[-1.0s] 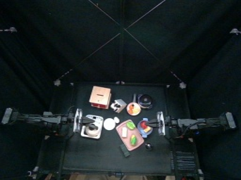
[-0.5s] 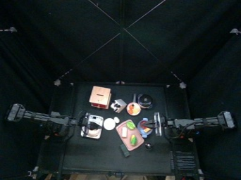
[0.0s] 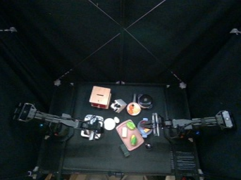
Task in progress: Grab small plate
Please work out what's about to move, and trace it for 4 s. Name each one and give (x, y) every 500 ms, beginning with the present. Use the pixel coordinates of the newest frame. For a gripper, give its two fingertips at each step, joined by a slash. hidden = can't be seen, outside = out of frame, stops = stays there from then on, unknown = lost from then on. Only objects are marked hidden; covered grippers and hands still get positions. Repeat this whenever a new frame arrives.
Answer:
left gripper: (101, 128)/(101, 132) (106, 129)/(104, 135) (110, 128)/(107, 136) (110, 128)/(108, 136) (110, 128)/(108, 135) (109, 127)/(108, 134) (109, 127)/(108, 132) (108, 126)/(107, 130) (108, 126)/(107, 129)

